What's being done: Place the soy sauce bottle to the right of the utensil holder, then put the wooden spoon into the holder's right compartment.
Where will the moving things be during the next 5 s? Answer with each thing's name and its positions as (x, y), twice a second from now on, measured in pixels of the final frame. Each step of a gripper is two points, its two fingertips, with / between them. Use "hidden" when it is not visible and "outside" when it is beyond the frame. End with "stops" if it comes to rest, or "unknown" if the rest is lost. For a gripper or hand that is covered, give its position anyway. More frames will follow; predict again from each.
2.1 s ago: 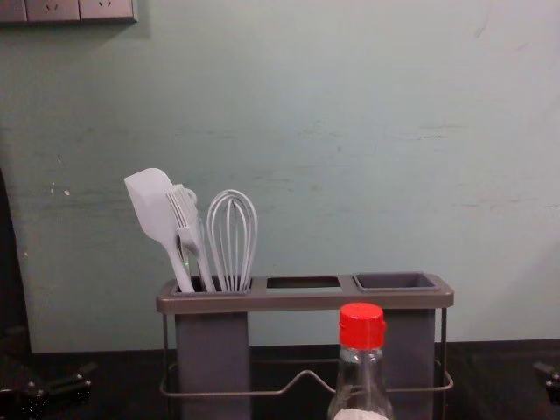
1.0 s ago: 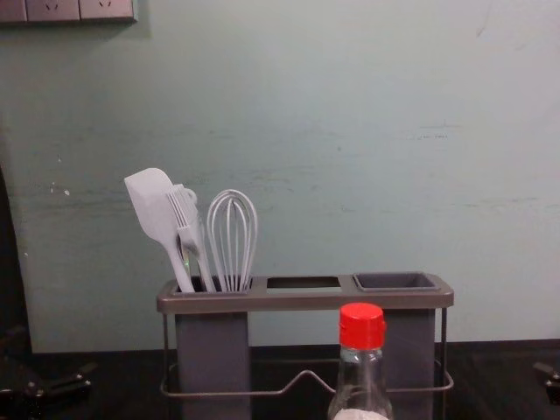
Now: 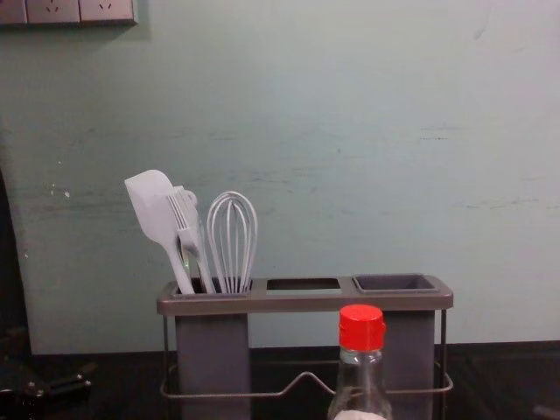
soy sauce bottle with red cap: (361, 404) (361, 404) (361, 404) (361, 404) (361, 404) (378, 401) (447, 395) (516, 388) (555, 377) (533, 358) (505, 349)
robot's right gripper: outside (439, 404)/(494, 345) (351, 364)/(410, 321) (321, 348)/(381, 311) (325, 337)/(370, 309) (333, 331)/(357, 315) (369, 304)/(392, 288) (496, 291)/(518, 278) outside (515, 267)/(537, 260) (488, 265)/(510, 259)

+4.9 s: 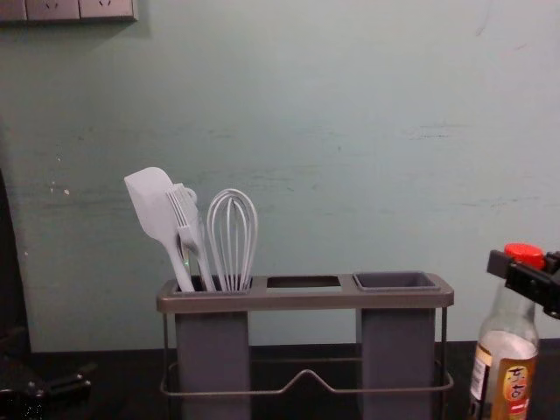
soy sauce bottle with red cap: (508, 348) (491, 354) (482, 355) (477, 356) stops
robot's right gripper: (495, 262)/(516, 256) (473, 271)/(494, 264) (465, 269)/(487, 263) (450, 265)/(492, 254) (471, 232)/(528, 219) (510, 286)/outside outside/(541, 405) outside/(533, 414) outside outside outside

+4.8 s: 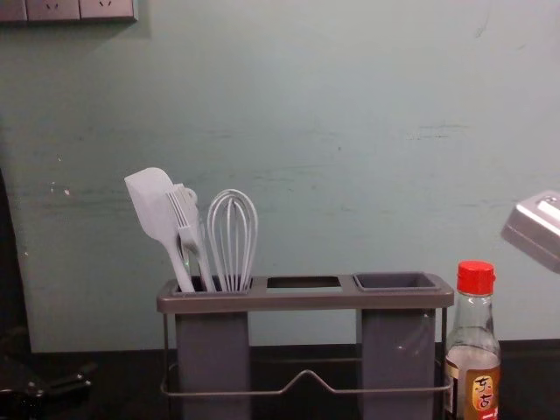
wooden spoon: hidden hidden hidden hidden hidden hidden (530, 415) (548, 359) (557, 313) (555, 313) (531, 274)
robot's right gripper: outside outside outside outside outside outside outside/(512, 403) (470, 317)/(522, 268) (485, 261)/(546, 215) (483, 261)/(543, 215) (466, 224)/(526, 182)

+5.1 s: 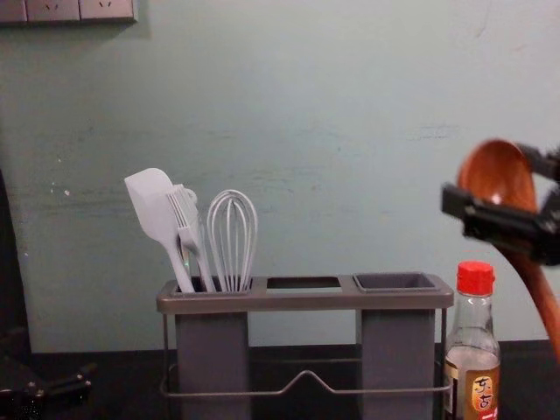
wooden spoon: (527, 266) (444, 177) (397, 147) (376, 170) (355, 192) (366, 233) (377, 274) (377, 286) stops
robot's right gripper: (451, 202)/(510, 162) (374, 108)/(428, 72) (332, 89)/(380, 52) (308, 99)/(352, 62) (292, 139)/(334, 102) (300, 197)/(343, 158) (328, 221)/(374, 180) (338, 160)/(397, 118) (354, 123)/(417, 78) (462, 89)/(537, 45) (548, 128)/outside

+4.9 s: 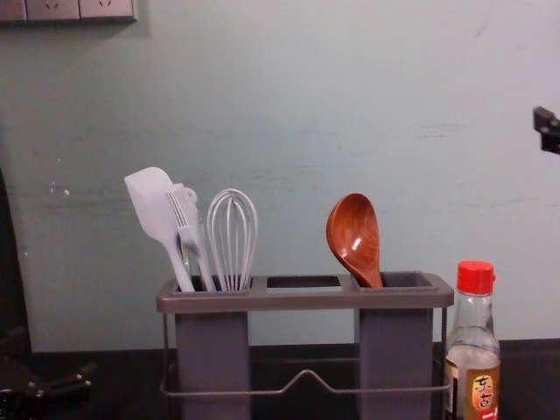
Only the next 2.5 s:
robot's right gripper: (539, 119)/outside outside outside outside (558, 317)/outside (557, 317)/outside

